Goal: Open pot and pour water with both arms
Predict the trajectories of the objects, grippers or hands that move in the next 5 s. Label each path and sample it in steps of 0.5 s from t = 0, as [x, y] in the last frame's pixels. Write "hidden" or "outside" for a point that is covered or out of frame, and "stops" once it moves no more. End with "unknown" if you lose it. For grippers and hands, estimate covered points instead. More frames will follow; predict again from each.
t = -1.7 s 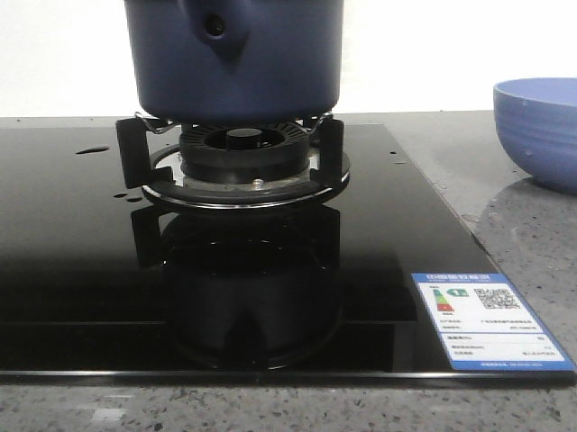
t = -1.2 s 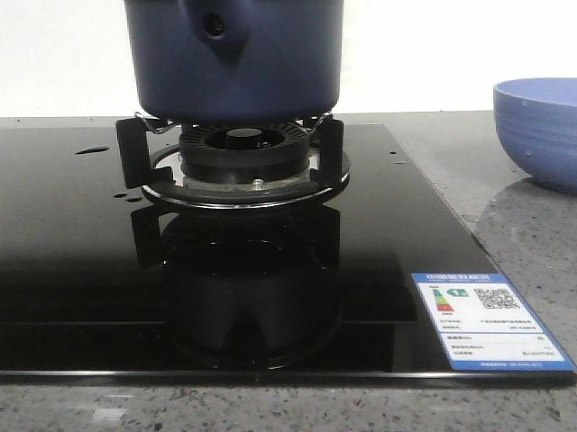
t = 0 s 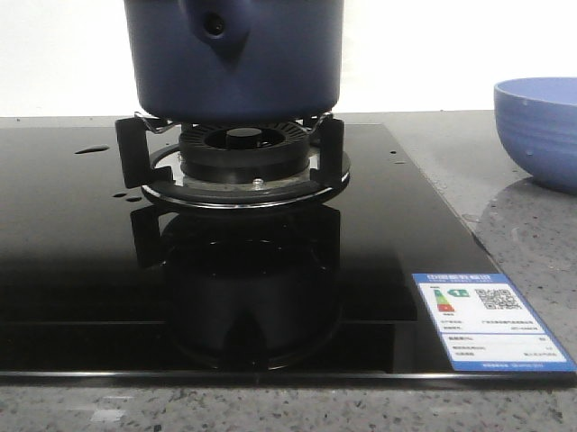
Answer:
light blue bowl: [543, 131] [543, 131] [543, 131] [543, 131] [543, 131] [543, 131] [543, 131] [543, 131] [543, 131] [540, 123] [532, 83]

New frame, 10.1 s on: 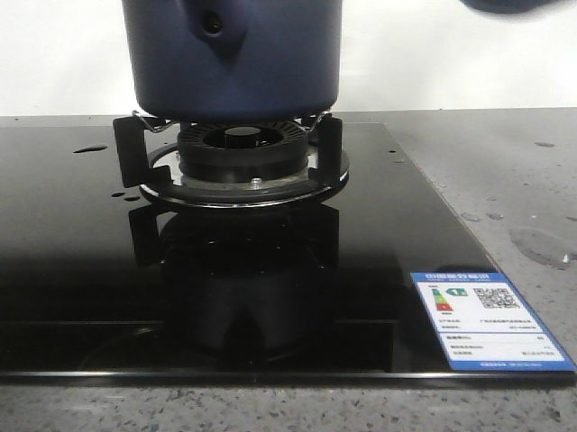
light blue bowl: [510, 4] [540, 98] [538, 124] [539, 129] stops

